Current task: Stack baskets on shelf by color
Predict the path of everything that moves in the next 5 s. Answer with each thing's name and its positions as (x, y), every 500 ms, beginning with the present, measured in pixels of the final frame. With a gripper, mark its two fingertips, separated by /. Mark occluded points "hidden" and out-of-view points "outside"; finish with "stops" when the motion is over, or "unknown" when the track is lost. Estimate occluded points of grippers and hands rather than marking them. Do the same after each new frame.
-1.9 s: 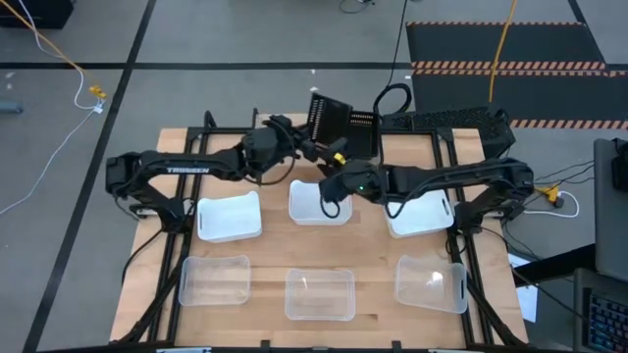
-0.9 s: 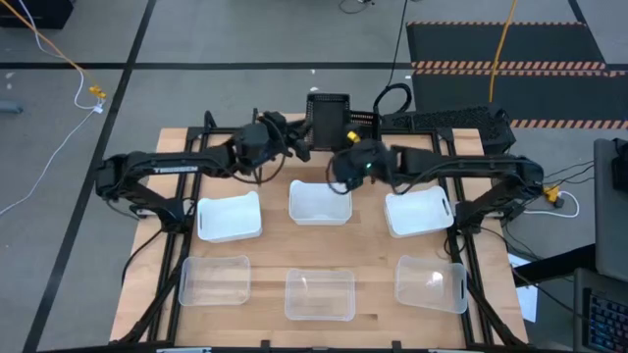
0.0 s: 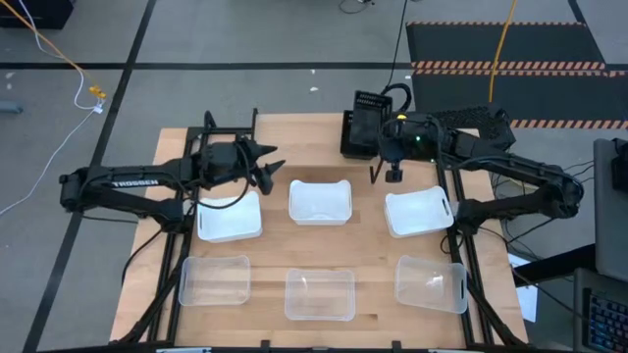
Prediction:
black mesh basket: (371, 120) (367, 120) (361, 130) stops
robot's left gripper: (277, 148)/(284, 160) (276, 148)/(283, 158) (276, 149)/(282, 159) (264, 153)/(271, 162) (267, 153)/(274, 162) (269, 150)/(277, 159) (270, 153)/(277, 162) (271, 152)/(278, 162) (282, 180)/(284, 192) (293, 181)/(295, 194) (292, 171)/(295, 183)
robot's right gripper: (371, 144)/(371, 144) (367, 141)/(367, 141) (366, 144)/(366, 140) (372, 151)/(374, 140) (367, 146)/(370, 139) (367, 150)/(369, 144) (367, 149)/(369, 142) (359, 150)/(361, 143) (355, 188)/(355, 181) (355, 189)/(356, 181) (341, 214)/(337, 209)

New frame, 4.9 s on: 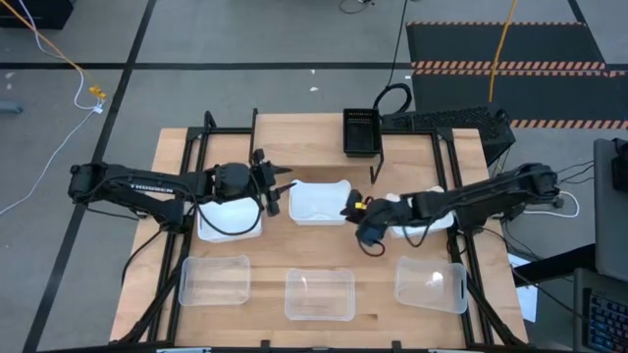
white plastic basket: (320, 202) (320, 202) (322, 201) (326, 201) (326, 210) (321, 210) (302, 183) (298, 126) (306, 115) (311, 120) (315, 126)
robot's left gripper: (292, 170)/(295, 183) (290, 166)/(294, 179) (289, 166)/(293, 178) (288, 159)/(293, 170) (288, 158)/(293, 169) (275, 145)/(283, 156) (233, 127)/(242, 137) (229, 125)/(239, 135) stops
robot's right gripper: (344, 215)/(340, 210) (349, 213)/(344, 209) (352, 210)/(348, 206) (352, 213)/(348, 210) (348, 216)/(348, 216) (350, 250)/(350, 250) (317, 217)/(317, 217) (296, 154)/(296, 154) (300, 144)/(300, 144) (303, 149)/(303, 148) (304, 151)/(305, 149)

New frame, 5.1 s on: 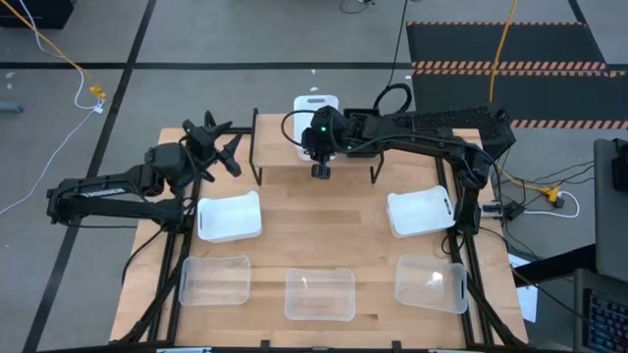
white plastic basket: (421, 212) (421, 212) (421, 212) (421, 212) (421, 212) (421, 211) (419, 211) (408, 210) (388, 205) (373, 202) (373, 202)
robot's left gripper: (232, 122)/(242, 131) (231, 121)/(242, 130) (236, 124)/(245, 134) (248, 128)/(257, 137) stops
robot's right gripper: (304, 152)/(305, 148) (312, 146)/(312, 138) (366, 187)/(366, 179) (393, 209)/(392, 200) (413, 231)/(414, 223) (398, 237)/(400, 230) (408, 239)/(408, 232) (376, 231)/(376, 230) (357, 217)/(358, 212) (374, 216)/(371, 205) (403, 199)/(396, 193)

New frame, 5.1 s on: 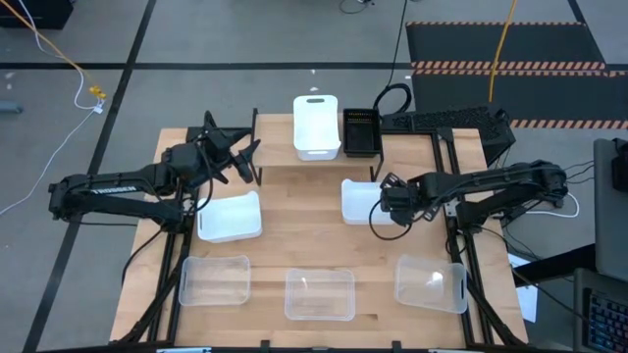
white plastic basket: (373, 202) (373, 200) (362, 202) (331, 208) (342, 139) (339, 100) (331, 85) (330, 88) (328, 96) (326, 103) (322, 109)
robot's right gripper: (404, 196)/(397, 191) (404, 202)/(400, 199) (385, 229)/(385, 229) (355, 234)/(355, 234) (347, 181)/(347, 181) (337, 134)/(337, 134) (327, 123)/(327, 123) (324, 120)/(324, 120) (323, 130)/(323, 130) (324, 139)/(324, 139) (325, 137)/(325, 133)

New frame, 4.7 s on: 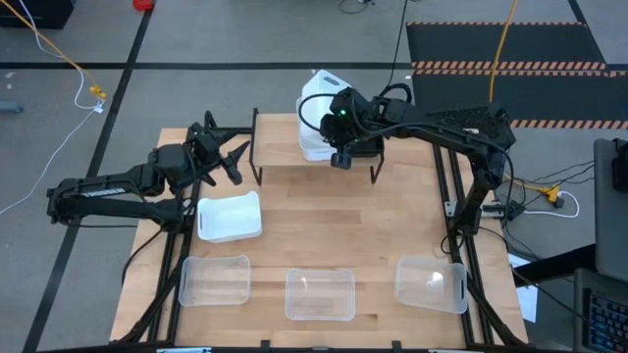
white plastic basket: (326, 105) (320, 112) (319, 110) (319, 110) (318, 107) (320, 110) (323, 114) (322, 120) stops
robot's left gripper: (240, 130)/(249, 140) (240, 130)/(249, 140) (240, 130)/(249, 140) (240, 130)/(249, 140) (240, 130)/(249, 140) (240, 129)/(249, 140) (240, 129)/(249, 139) (240, 129)/(249, 140) (240, 129)/(249, 139) (235, 128)/(244, 138) (227, 126)/(236, 136)
robot's right gripper: (324, 139)/(324, 139) (331, 135)/(332, 127) (329, 140)/(330, 131) (332, 136)/(333, 127) (334, 130)/(334, 129) (333, 128)/(333, 127) (332, 137)/(332, 137) (329, 143)/(329, 142) (323, 147)/(323, 145) (317, 160)/(316, 149) (270, 204)/(266, 195)

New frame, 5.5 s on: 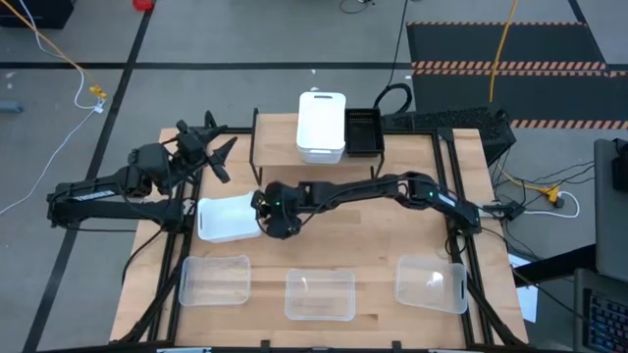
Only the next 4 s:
white plastic basket: (229, 217) (243, 209) (259, 194) (296, 124) (323, 90) (327, 102) (323, 108) stops
robot's right gripper: (262, 221)/(256, 216) (269, 224)/(265, 222) (288, 239)/(288, 239) (301, 130)/(301, 130) (320, 111)/(320, 111) (322, 124)/(322, 124) (322, 126)/(323, 122) (323, 134)/(324, 124) (326, 145)/(327, 137)

